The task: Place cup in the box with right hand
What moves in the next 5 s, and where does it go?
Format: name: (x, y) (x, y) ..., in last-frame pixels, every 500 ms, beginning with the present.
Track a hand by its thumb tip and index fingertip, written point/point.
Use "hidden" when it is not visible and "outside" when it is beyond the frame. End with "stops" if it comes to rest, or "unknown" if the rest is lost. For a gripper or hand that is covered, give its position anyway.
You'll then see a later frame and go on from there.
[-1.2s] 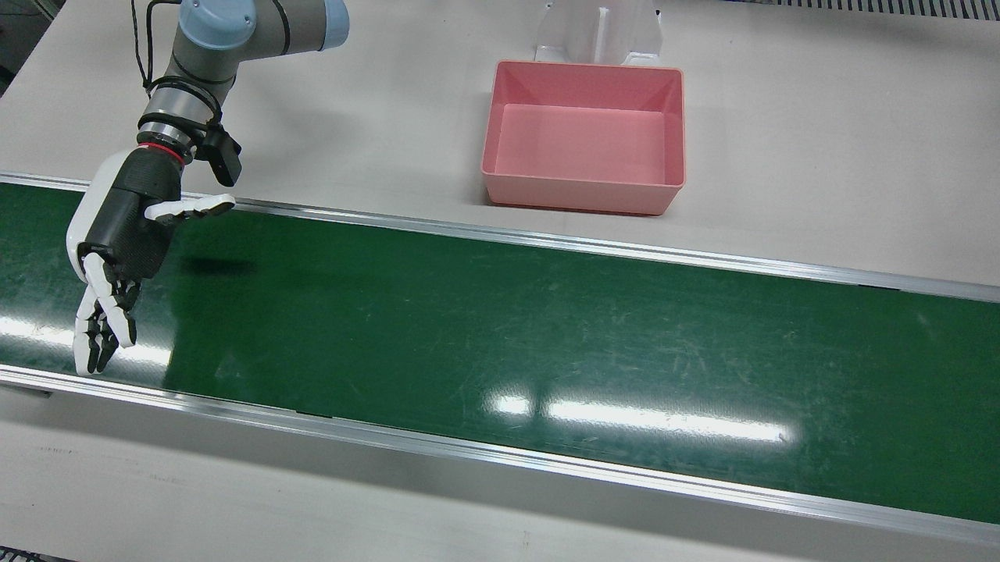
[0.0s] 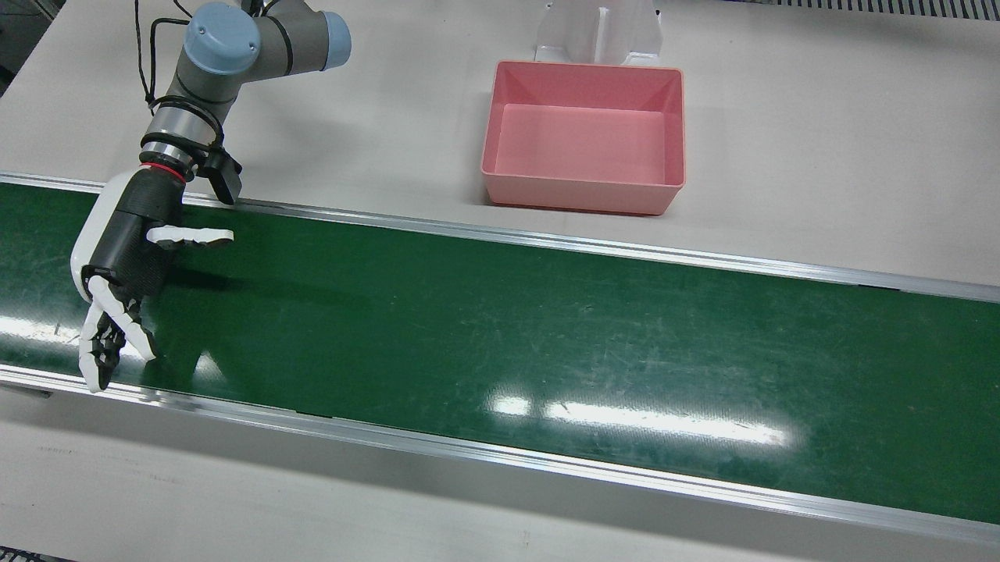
blue plastic cup: hidden hidden hidden (879, 385) (781, 371) (682, 357) (585, 344) (488, 330) (401, 318) (314, 306) (234, 294)
black and white robot hand: (233, 236)/(153, 357) (231, 233)/(150, 356) (225, 229)/(139, 353) (219, 225)/(129, 350) (225, 226)/(141, 351) (232, 227)/(153, 352) (237, 228)/(163, 352) (241, 228)/(171, 350) (244, 233)/(176, 352) (247, 237)/(181, 354) (248, 238)/(184, 354)

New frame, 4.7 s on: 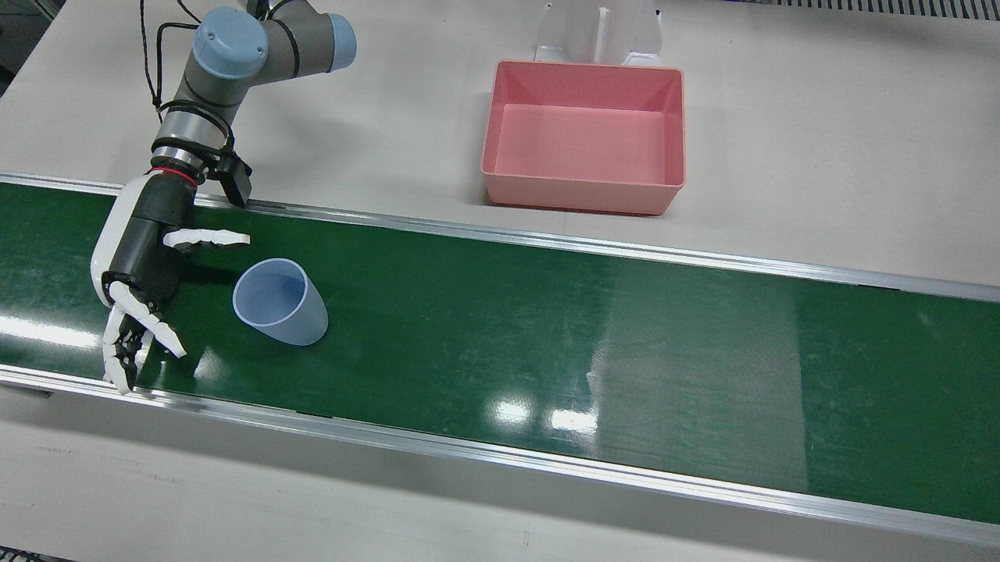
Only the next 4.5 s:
blue plastic cup: (280, 301) (204, 290) (179, 264) (171, 234) (279, 148) (438, 53) (485, 48) (533, 42) (565, 54) (566, 97)
black and white robot hand: (248, 239)/(183, 354) (248, 238)/(184, 353) (239, 236)/(185, 322) (226, 234)/(187, 281) (319, 151)/(310, 183) (460, 41)/(483, 80) (503, 27)/(531, 74) (545, 14)/(579, 69) (545, 5)/(576, 80) (462, 5)/(472, 122)

